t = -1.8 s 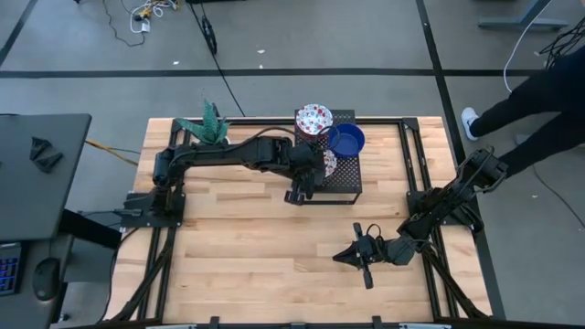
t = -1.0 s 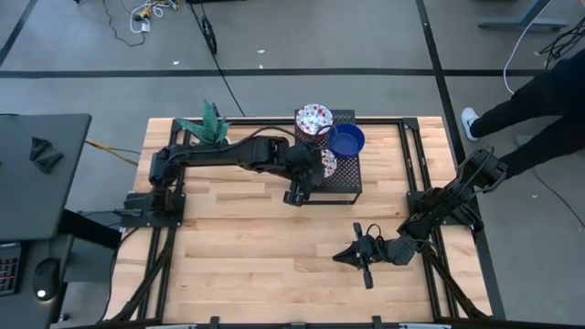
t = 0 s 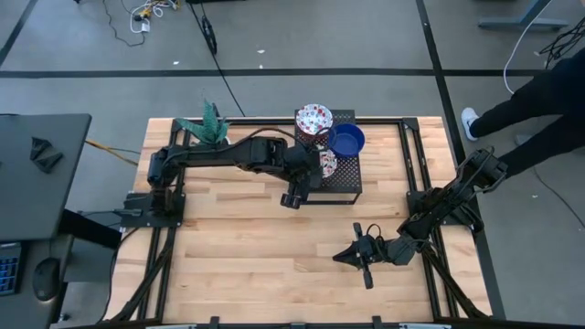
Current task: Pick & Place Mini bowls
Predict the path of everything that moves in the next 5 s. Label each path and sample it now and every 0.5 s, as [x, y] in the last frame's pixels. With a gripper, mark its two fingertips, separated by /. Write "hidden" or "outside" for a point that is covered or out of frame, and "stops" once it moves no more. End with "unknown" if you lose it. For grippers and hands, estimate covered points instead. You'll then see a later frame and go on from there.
robot's left gripper: [315, 173]/[311, 186] [312, 178]/[310, 186] [305, 174]/[303, 182] [288, 192]/[288, 193] [264, 194]/[264, 195] [251, 187]/[251, 188] [250, 186]/[250, 187] [250, 195]/[250, 196] [250, 196]/[250, 196] [250, 194]/[250, 195] [233, 193]/[233, 193]
robot's right gripper: [333, 260]/[333, 258] [333, 260]/[333, 258] [333, 260]/[333, 259] [355, 258]/[355, 258] [384, 221]/[384, 221] [400, 222]/[400, 222] [400, 220]/[399, 220] [387, 220]/[387, 220] [369, 206]/[369, 206] [366, 193]/[366, 192] [366, 194]/[366, 192]

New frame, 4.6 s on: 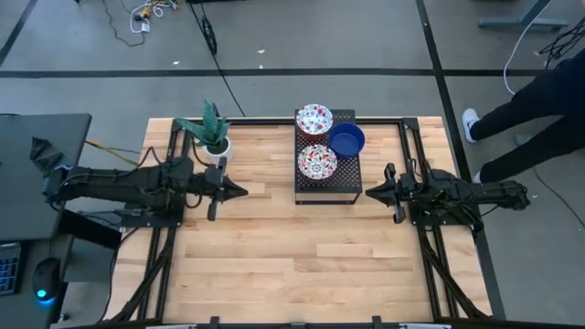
robot's left gripper: [249, 192]/[249, 193] [229, 193]/[229, 193] [229, 191]/[229, 191] [229, 197]/[229, 197] stops

